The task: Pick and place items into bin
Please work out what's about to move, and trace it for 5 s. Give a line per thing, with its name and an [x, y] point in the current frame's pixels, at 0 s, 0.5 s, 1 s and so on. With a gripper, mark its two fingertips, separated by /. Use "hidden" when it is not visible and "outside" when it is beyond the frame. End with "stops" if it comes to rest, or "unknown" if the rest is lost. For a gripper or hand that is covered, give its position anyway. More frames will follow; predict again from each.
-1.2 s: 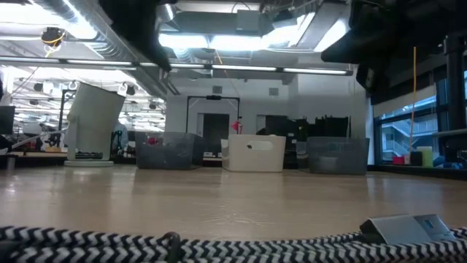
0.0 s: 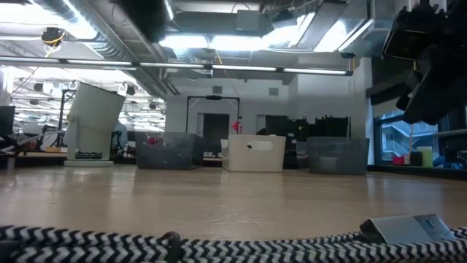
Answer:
black and white braided cable: [230, 247] [230, 247] [230, 247] [228, 209] [207, 75] [200, 93] [188, 116] [170, 141] [170, 155] stops
robot's left gripper: [162, 32]/[158, 11] [64, 118]/[24, 97] [83, 251]/outside outside [184, 52]/[186, 51] [197, 73]/[198, 73] [181, 119]/[183, 119] [166, 135]/[168, 135] [166, 136]/[173, 136] [185, 94]/[191, 92] [205, 60]/[205, 60]
robot's right gripper: [408, 120]/[408, 120] [407, 119]/[407, 120] [407, 120]/[407, 120] [407, 120]/[407, 121] [407, 119]/[407, 120] [405, 116]/[405, 116] [363, 113]/[363, 113] [333, 113]/[333, 113] [327, 110]/[327, 110] stops

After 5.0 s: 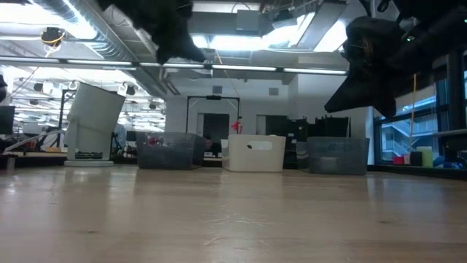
robot's left gripper: [205, 60]/[205, 60] [157, 72]/[157, 72] [129, 64]/[129, 64] [113, 53]/[113, 53] [118, 59]/[118, 59] stops
robot's right gripper: [325, 109]/[325, 110] [317, 108]/[317, 108] [312, 104]/[312, 104] [312, 104]/[312, 105] [312, 103]/[312, 104] [324, 107]/[324, 107] [360, 68]/[360, 68] [384, 53]/[384, 53] [381, 52]/[380, 53] [379, 59]/[378, 59] [379, 58]/[377, 59]

